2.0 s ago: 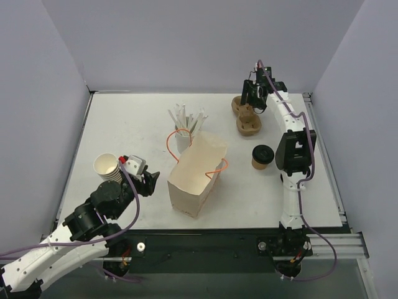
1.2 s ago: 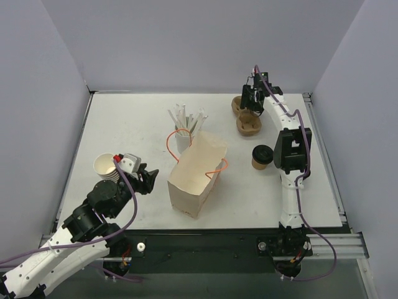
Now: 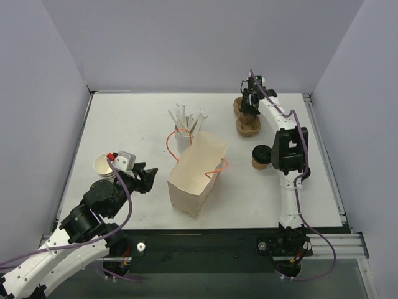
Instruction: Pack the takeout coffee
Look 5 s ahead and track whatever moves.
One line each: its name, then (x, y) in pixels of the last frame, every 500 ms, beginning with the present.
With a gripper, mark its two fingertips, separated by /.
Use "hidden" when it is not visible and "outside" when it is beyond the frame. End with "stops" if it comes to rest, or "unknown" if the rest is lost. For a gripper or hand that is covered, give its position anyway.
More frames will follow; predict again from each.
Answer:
brown pulp cup carrier: (247, 115) (248, 114) (251, 110) (244, 108) (232, 108) (195, 115) (190, 134) (193, 147) (193, 153) (191, 158) (192, 161)
robot's left gripper: (145, 163)/(157, 168) (139, 150)/(152, 149) (148, 162)/(161, 160) (150, 164)/(164, 164) (146, 167)/(160, 166) (114, 176)/(128, 169) (90, 175)/(106, 168) (84, 174)/(102, 169) (81, 173)/(99, 169) stops
robot's right gripper: (244, 111)/(249, 111) (245, 110)/(250, 111) (250, 104)/(255, 105) (253, 94)/(259, 96) (228, 105)/(234, 107) (191, 110)/(198, 113) (189, 130)/(195, 134) (193, 144)/(200, 148) (197, 149)/(203, 153) (191, 151)/(196, 156) (193, 157)/(198, 162)

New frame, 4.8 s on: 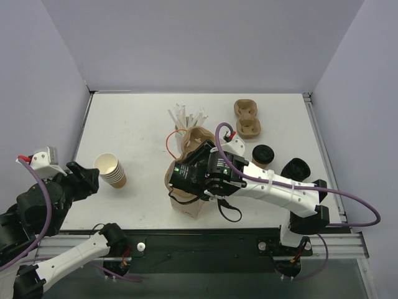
brown pulp cup carrier: (190, 161) (198, 162) (200, 163) (199, 162) (198, 162) (198, 163) (198, 163) (198, 163) (198, 161) (200, 162) (204, 168)
robot's left gripper: (81, 173)/(98, 168) (81, 173)/(99, 169) (81, 173)/(99, 169) (82, 173)/(100, 169) (82, 173)/(100, 169) (80, 173)/(98, 169) (82, 170)/(99, 166) (126, 174)/(140, 175) (143, 171)/(155, 171) (145, 168)/(158, 166) (141, 152)/(157, 151)
robot's right gripper: (191, 157)/(197, 162) (198, 157)/(204, 162) (202, 157)/(208, 162) (203, 156)/(208, 161) (203, 156)/(205, 158) (203, 155)/(206, 158) (194, 135)/(203, 138) (230, 124)/(239, 124) (215, 133)/(220, 132) (215, 137)/(215, 137) (235, 144)/(235, 144)

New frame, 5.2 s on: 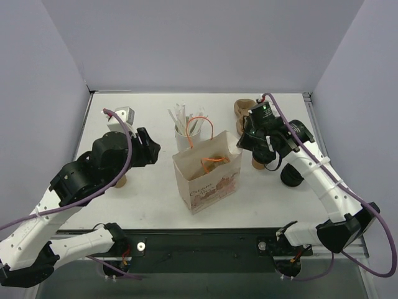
paper bag with orange handles: (208, 173) (211, 175) (211, 176) (213, 173) (216, 171) (217, 170) (217, 169) (213, 170) (206, 174) (204, 181) (204, 181)
robot's left gripper: (144, 147)/(159, 146) (168, 158)/(183, 158) (157, 155)/(174, 155) (156, 162)/(174, 159) (164, 154)/(183, 151) (170, 157)/(187, 155) (177, 156)/(188, 155) (182, 151)/(182, 151) (175, 161)/(175, 161) (173, 167)/(173, 167) (173, 166)/(173, 166)
robot's right gripper: (239, 145)/(239, 145) (240, 140)/(246, 142) (226, 145)/(239, 142) (236, 146)/(236, 146) (242, 149)/(242, 149) (242, 149)/(242, 149) (242, 148)/(243, 148) (240, 136)/(251, 137) (255, 135)/(268, 136) (251, 147)/(262, 147) (252, 143)/(264, 144)

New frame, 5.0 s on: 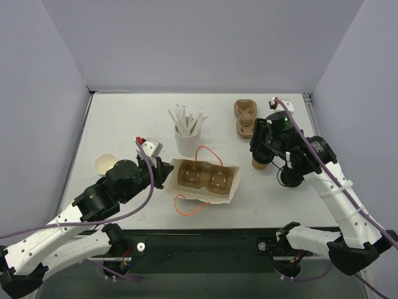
robot's right gripper: (252, 142)/(264, 143) (264, 136)/(280, 142) (259, 144)/(276, 146) (257, 150)/(272, 146) stops

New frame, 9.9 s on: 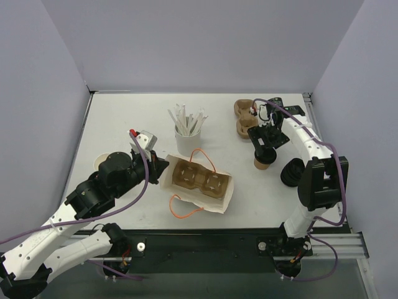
paper bag with orange handles: (197, 184) (197, 184) (199, 178) (202, 177) stops
coffee cup with black lid: (264, 158) (264, 158) (256, 143) (243, 122) (221, 129) (199, 164) hidden hidden hidden hidden hidden
robot's left gripper: (167, 162)/(167, 162) (167, 161)/(167, 161) (169, 162)/(169, 162) (173, 160)/(173, 160) (175, 158)/(175, 158) (174, 156)/(174, 156) (172, 163)/(172, 163) (171, 169)/(171, 169) stops
robot's right gripper: (258, 154)/(274, 148) (257, 157)/(272, 152) (253, 147)/(266, 141) (229, 117)/(246, 104) (224, 143)/(238, 125) (205, 177)/(211, 156) (207, 184)/(210, 165) (204, 183)/(207, 166) (207, 175)/(212, 159) (210, 175)/(212, 159) (211, 175)/(212, 159)

